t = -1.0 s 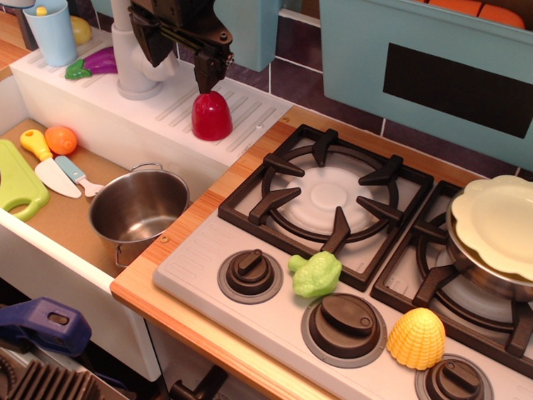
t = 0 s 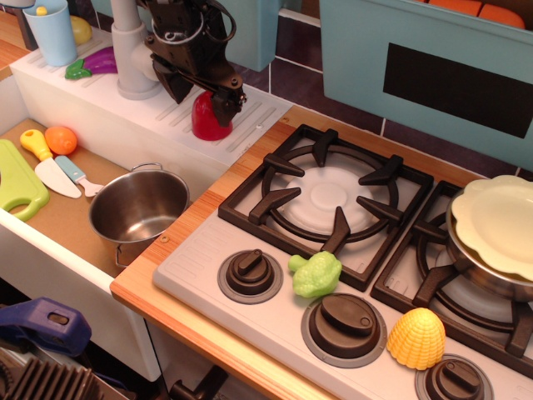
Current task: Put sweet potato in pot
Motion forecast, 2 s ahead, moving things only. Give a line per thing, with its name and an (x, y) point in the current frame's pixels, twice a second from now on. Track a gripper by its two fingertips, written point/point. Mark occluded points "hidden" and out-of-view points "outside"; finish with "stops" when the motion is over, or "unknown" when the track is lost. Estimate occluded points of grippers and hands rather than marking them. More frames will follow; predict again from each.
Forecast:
red toy sweet potato: (212, 116) (213, 115) (218, 109) (199, 121) (153, 151)
black robot gripper: (179, 103)/(224, 126) (187, 120)/(229, 141) (195, 118)/(232, 135) (174, 129)/(216, 147) (126, 159)/(173, 177)

